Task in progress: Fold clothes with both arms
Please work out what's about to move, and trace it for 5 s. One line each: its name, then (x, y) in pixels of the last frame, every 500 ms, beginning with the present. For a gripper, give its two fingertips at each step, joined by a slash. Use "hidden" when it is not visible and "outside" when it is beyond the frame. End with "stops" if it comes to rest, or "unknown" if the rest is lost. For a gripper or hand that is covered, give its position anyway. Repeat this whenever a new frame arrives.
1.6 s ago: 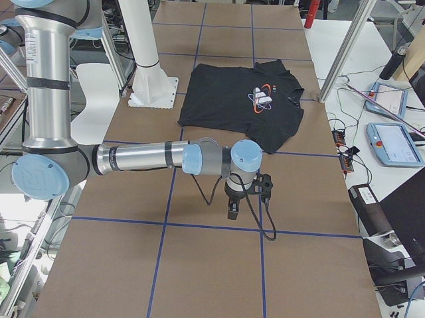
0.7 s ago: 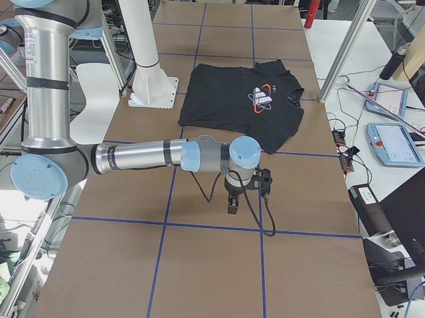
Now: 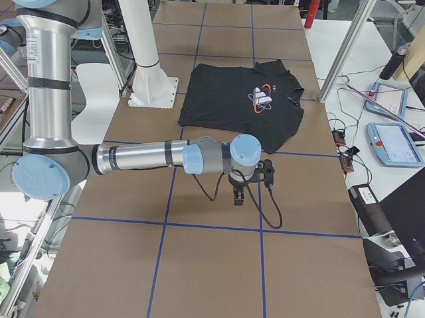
robot's right gripper: (243, 170)/(246, 192) (265, 148)/(267, 168) (276, 143)/(275, 161) (273, 141)/(272, 156) (271, 142)/(271, 155) (272, 149)/(272, 159) (274, 150)/(273, 156) (274, 149)/(274, 149) (276, 134)/(276, 134) (276, 105)/(276, 105) (278, 102)/(278, 102)

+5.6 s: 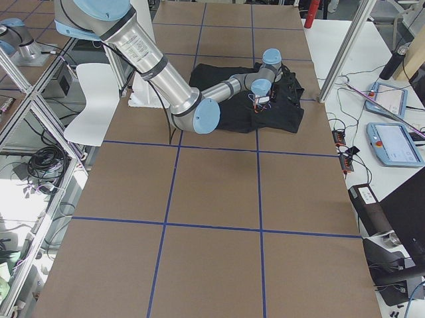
robot's left gripper: outside/(253, 3) (272, 28)/(267, 32) (281, 48)/(276, 52) (282, 54)/(278, 58) (280, 58)/(276, 61) (279, 59)/(276, 62) (279, 59)/(276, 62) (279, 60)/(277, 62) (280, 61)/(280, 61) (282, 59)/(282, 59) (279, 56)/(279, 56)
robot's right gripper: (277, 94)/(275, 101) (266, 98)/(263, 112) (264, 104)/(260, 119) (258, 108)/(254, 123) (255, 108)/(251, 124) (255, 109)/(251, 124) (255, 109)/(251, 125) stops

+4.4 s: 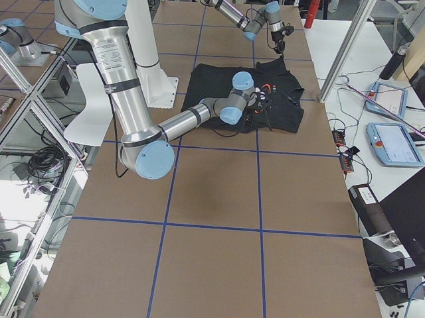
robot's left gripper: (281, 59)/(281, 59) (280, 56)/(280, 56) (275, 69)/(275, 69) (274, 76)/(273, 77) (268, 66)/(266, 69) (256, 57)/(255, 58) (251, 56)/(251, 56) (248, 57)/(247, 57) (246, 55)/(245, 55) stops
robot's right gripper: (254, 110)/(251, 125) (255, 111)/(252, 127) (256, 115)/(252, 130) (256, 115)/(253, 131) (254, 108)/(248, 123) (223, 105)/(215, 119) (199, 113)/(190, 126) (187, 115)/(179, 128) (185, 118)/(178, 130) (184, 121)/(182, 125) (184, 117)/(184, 117)

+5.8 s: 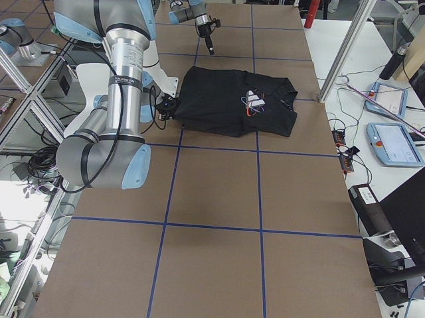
black printed t-shirt: (236, 102) (235, 102) (235, 102) (234, 102) (234, 102) (234, 102) (229, 100) (224, 97) (231, 99) (240, 101) (248, 103)
robot's left gripper: (211, 56)/(212, 56) (198, 59)/(199, 60) (192, 63)/(192, 64) (191, 68)/(191, 70) (191, 69)/(191, 70) (191, 69)/(191, 69) (189, 58)/(189, 58) (189, 44)/(189, 44) (217, 49)/(217, 48) (242, 49)/(242, 49) (259, 56)/(259, 56)
robot's right gripper: (173, 117)/(173, 118) (172, 115)/(172, 115) (172, 114)/(172, 115) (172, 114)/(172, 115) (172, 113)/(172, 114) (172, 112)/(172, 113) (171, 111)/(171, 112) (176, 106)/(175, 106) (200, 95)/(200, 95) (230, 101)/(230, 101) (251, 111)/(250, 111)

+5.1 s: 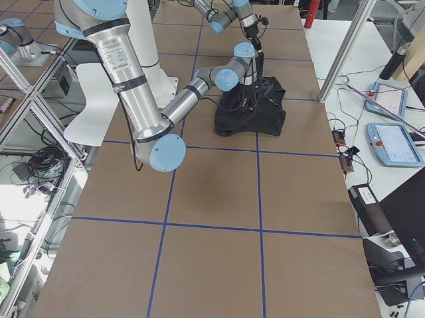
black printed t-shirt: (250, 104) (252, 104) (253, 103) (254, 103) (255, 103) (255, 103) (255, 103) (254, 103) (253, 103) (252, 103) (234, 105)
robot's left gripper: (263, 58)/(263, 58) (271, 62)/(271, 62) (273, 60)/(275, 62) (273, 57)/(275, 58) (273, 56)/(275, 57) (273, 55)/(275, 56) (273, 55)/(275, 56) (272, 55)/(274, 56) (271, 55)/(274, 56) (271, 54)/(273, 55) (268, 52)/(269, 52)
robot's right gripper: (255, 114)/(255, 114) (270, 121)/(269, 121) (284, 118)/(281, 123) (281, 115)/(274, 127) (260, 113)/(251, 126) (241, 113)/(233, 127) (229, 118)/(221, 131) (227, 120)/(220, 132) (225, 126)/(223, 129) (220, 124)/(220, 125) (192, 111)/(192, 112)

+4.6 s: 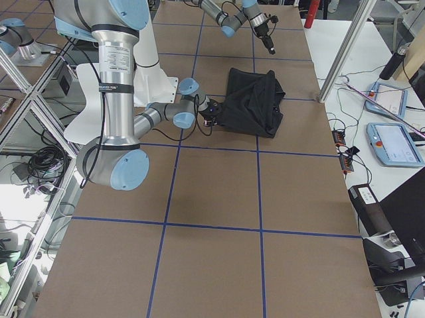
black printed t-shirt: (252, 103) (231, 106) (215, 107) (209, 107) (209, 107) (209, 107) (210, 106) (211, 106) (218, 104) (227, 101) (237, 99)
robot's left gripper: (271, 54)/(273, 55) (267, 52)/(269, 52) (262, 51)/(264, 51) (256, 54)/(257, 54) (237, 63)/(238, 64) (230, 71)/(231, 73) (228, 75)/(229, 77) (230, 75)/(230, 75) (245, 68)/(245, 68) (276, 73)/(276, 73) (288, 74)/(289, 74)
robot's right gripper: (219, 124)/(218, 124) (188, 109)/(187, 110) (160, 96)/(160, 97) (166, 82)/(159, 91) (192, 77)/(180, 90) (203, 83)/(192, 96) (204, 84)/(193, 97) (204, 84)/(193, 97) (205, 84)/(194, 97) (206, 84)/(195, 97) (210, 85)/(199, 98)

